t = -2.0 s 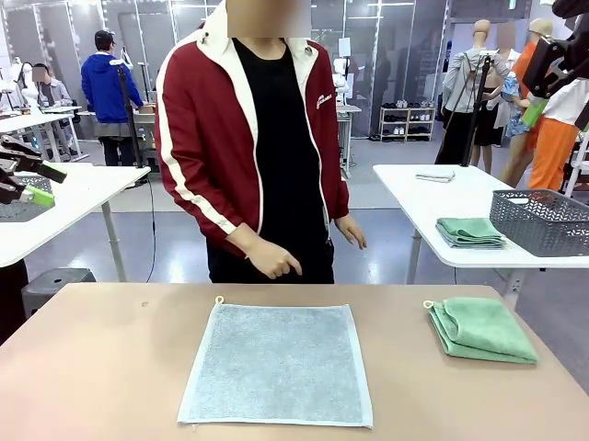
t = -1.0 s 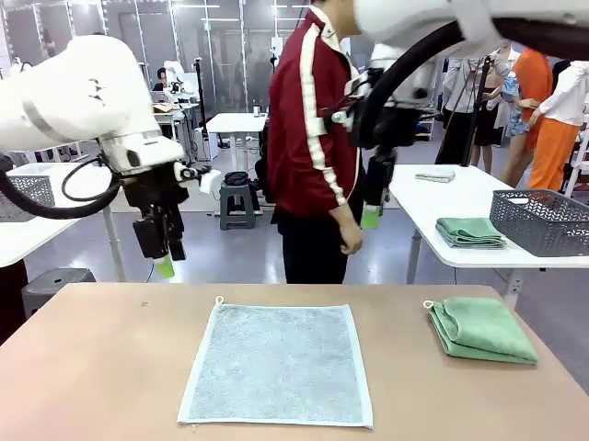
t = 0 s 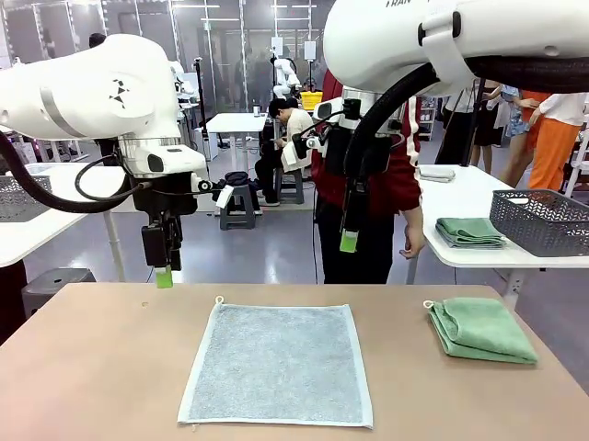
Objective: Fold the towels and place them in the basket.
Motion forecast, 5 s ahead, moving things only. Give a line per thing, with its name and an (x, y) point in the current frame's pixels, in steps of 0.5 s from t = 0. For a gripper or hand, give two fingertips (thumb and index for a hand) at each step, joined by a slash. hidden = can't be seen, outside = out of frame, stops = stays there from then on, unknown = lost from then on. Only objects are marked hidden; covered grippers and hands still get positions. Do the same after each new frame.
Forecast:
grey towel: (435, 175) (435, 175) hidden hidden hidden (420, 177) (421, 178) (416, 177) (414, 180) (455, 154) (448, 170)
hand on the left: (414, 250)/(402, 254) (393, 229)/(382, 233) outside outside outside (431, 153)/(436, 160) (431, 146)/(436, 155) (430, 152)/(435, 161) (437, 164)/(438, 173) (472, 126)/(477, 134) (447, 152)/(449, 161)
hand on the right: outside (419, 175)/(428, 173) outside outside outside (411, 154)/(417, 158) (411, 146)/(419, 148) (411, 140)/(419, 140) outside (447, 113)/(456, 110) outside
robot's left gripper: (166, 286)/(177, 270) (169, 292)/(181, 274) (156, 327)/(173, 301) (157, 375)/(177, 341) (164, 415)/(183, 376) (172, 439)/(186, 399) outside/(186, 398) outside/(189, 395) outside/(189, 396) stops
robot's right gripper: (348, 232)/(347, 249) (342, 243)/(343, 261) (334, 294)/(340, 323) (363, 341)/(369, 378) (365, 381)/(371, 421) (366, 401)/outside (366, 409)/outside (367, 411)/outside (368, 411)/outside (373, 419)/outside (373, 420)/outside

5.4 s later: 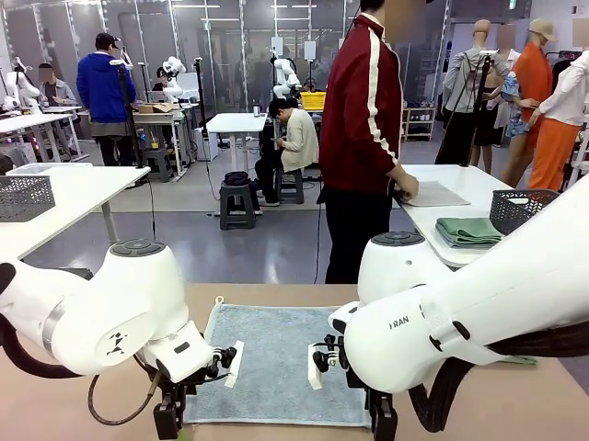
light blue towel: (278, 366) (278, 366) (278, 366) (278, 366) (279, 366) (279, 364) (278, 351) (277, 339) (278, 337) (278, 337) (278, 328)
grey towel: (431, 193) (429, 190) (430, 189) (432, 190) (433, 192) (434, 190) (434, 180) (437, 175) hidden hidden hidden
hand on the left: (414, 188)/(411, 198) (444, 181)/(444, 191) (460, 179)/(459, 189) (456, 183)/(454, 193) (449, 189)/(445, 198) (435, 192)/(431, 201) (413, 190)/(410, 199) outside outside outside outside
robot's left gripper: outside/(193, 398) (181, 439)/(193, 404) (185, 434)/(193, 406) (192, 419)/(193, 415) (193, 416)/(194, 413) (195, 414)/(196, 410) (197, 372)/(198, 369) (198, 333)/(198, 330) (202, 323)/(203, 321) (203, 325)/(204, 322) (206, 302)/(206, 299)
robot's right gripper: (371, 416)/outside (370, 414)/outside (367, 419)/outside (367, 426)/(368, 432) (367, 426)/(367, 427) (362, 420)/(363, 422) (366, 370)/(366, 372) (363, 332)/(363, 334) (361, 324)/(362, 326) (360, 324)/(361, 325) (361, 308)/(361, 309)

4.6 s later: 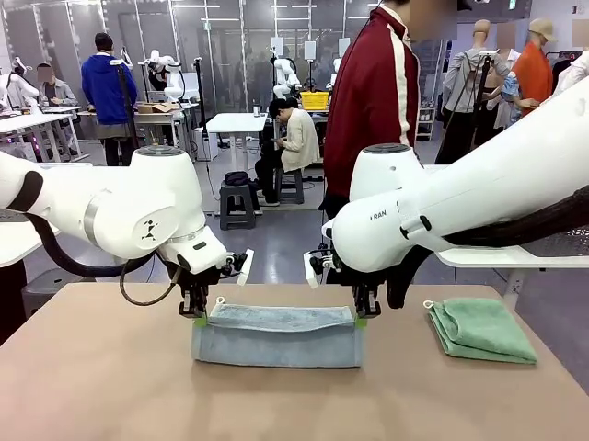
light blue towel: (278, 337) (278, 326) stops
hand on the left: outside outside outside outside (454, 164)/(460, 173) (451, 169)/(457, 178) outside outside (502, 232)/(495, 241) (486, 236)/(477, 245) (428, 243)/(415, 249)
robot's left gripper: (203, 323)/(204, 321) (208, 297)/(208, 295) (213, 296)/(214, 294) (218, 306)/(218, 304) (219, 309)/(219, 307) (211, 311)/(214, 299) (211, 297)/(216, 276) (200, 258)/(205, 237) (166, 253)/(172, 232) (166, 267)/(173, 246) (166, 265)/(172, 244)
robot's right gripper: (360, 323)/(361, 324) (361, 304)/(361, 306) (360, 299)/(360, 300) (358, 310)/(359, 311) (356, 313)/(357, 314) (356, 306)/(358, 314) (351, 287)/(357, 305) (356, 240)/(352, 257) (392, 258)/(373, 268) (405, 250)/(377, 251) (441, 286)/(418, 277)

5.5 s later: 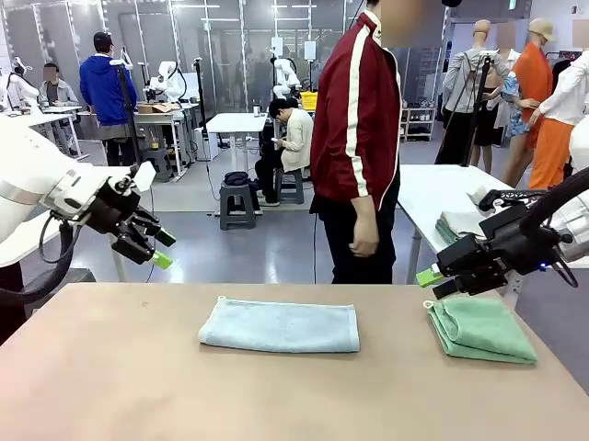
light blue towel: (281, 326) (281, 326) (281, 326) (281, 326) (281, 326) (281, 326) (281, 326) (281, 326) (281, 326) (284, 327) (293, 328)
grey towel: (472, 224) (472, 224) (472, 224) hidden hidden (479, 227) hidden hidden hidden (490, 141) hidden
stack of green and grey towels: (470, 232) (470, 232) (470, 232) hidden hidden (470, 232) hidden hidden hidden (488, 150) hidden
dark grey plastic basket: (545, 222) (545, 222) (545, 222) (545, 222) hidden hidden hidden (460, 186) (457, 186) (457, 186) hidden
hand on the left: (370, 249)/(353, 253) (386, 247)/(370, 252) (396, 245)/(380, 252) outside outside (483, 236)/(478, 245) outside outside outside (489, 142)/(486, 154) outside
hand on the right: outside outside (450, 187)/(459, 187) (524, 197)/(535, 199) outside outside outside (429, 168)/(441, 171) (433, 170)/(445, 172) (433, 172)/(445, 173) outside
robot's left gripper: (169, 265)/(173, 244) (145, 272)/(154, 249) stops
robot's right gripper: (435, 295)/(420, 282) (441, 294)/(424, 281) (430, 296)/(413, 282) (386, 311)/(362, 298) (377, 332)/(352, 322) (372, 336)/(346, 329) (366, 332)/(341, 326) (363, 334)/(342, 330) (352, 332)/(349, 331) (352, 331)/(350, 331) (359, 328)/(358, 327)

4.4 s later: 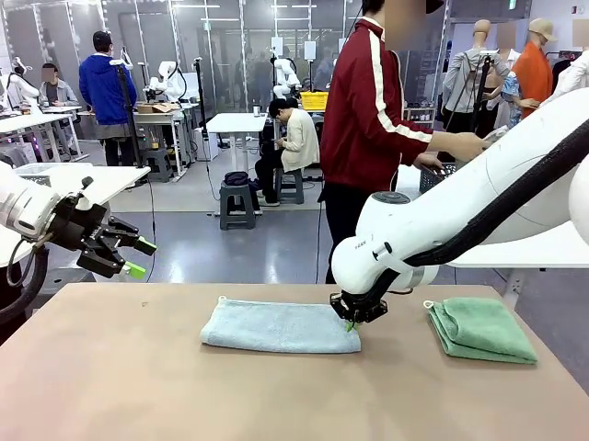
light blue towel: (282, 327) (291, 328) (301, 329) (295, 328) (278, 326) (271, 326) stops
grey towel: (490, 141) hidden hidden hidden hidden hidden hidden hidden (457, 186) stops
stack of green and grey towels: (488, 150) hidden hidden hidden hidden hidden hidden hidden (457, 196) stops
hand on the left: (489, 142)/(486, 154) outside outside outside outside outside outside (381, 250)/(366, 257) (379, 247)/(364, 253) (376, 247)/(361, 252) (349, 255)/(333, 260)
hand on the right: (433, 172)/(445, 173) outside outside outside outside outside outside outside (403, 186)/(413, 184) (399, 192)/(408, 190) (381, 204)/(388, 202)
robot's right gripper: (352, 331)/(350, 331) (355, 330)/(353, 329) (377, 321)/(375, 321) (352, 295)/(351, 295) (284, 291)/(283, 291) (250, 297)/(245, 298) (262, 295)/(239, 296) (270, 264)/(240, 264) (314, 257)/(281, 256) stops

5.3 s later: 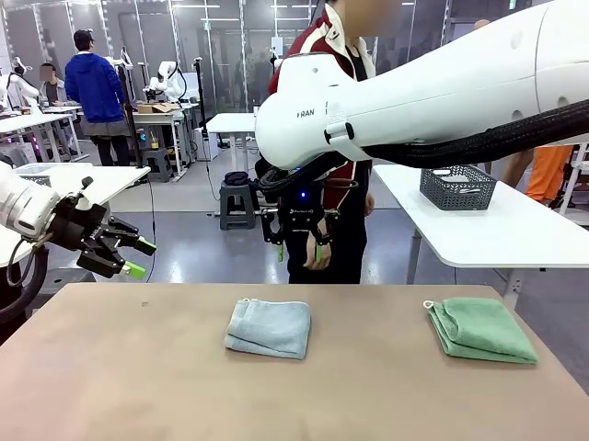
hand on the left: (325, 262)/(308, 267) (337, 271)/(321, 277) (332, 266)/(318, 273) outside (346, 226)/(337, 234) (347, 227)/(337, 235) (349, 225)/(340, 232) outside outside outside outside
robot's right gripper: (315, 259)/(282, 257) (315, 259)/(282, 257) (317, 281)/(284, 278) (336, 315)/(304, 308) (340, 326)/(311, 316) (328, 324)/(302, 311) (319, 329)/(293, 316) (307, 334)/(289, 326) (298, 330)/(297, 330) stops

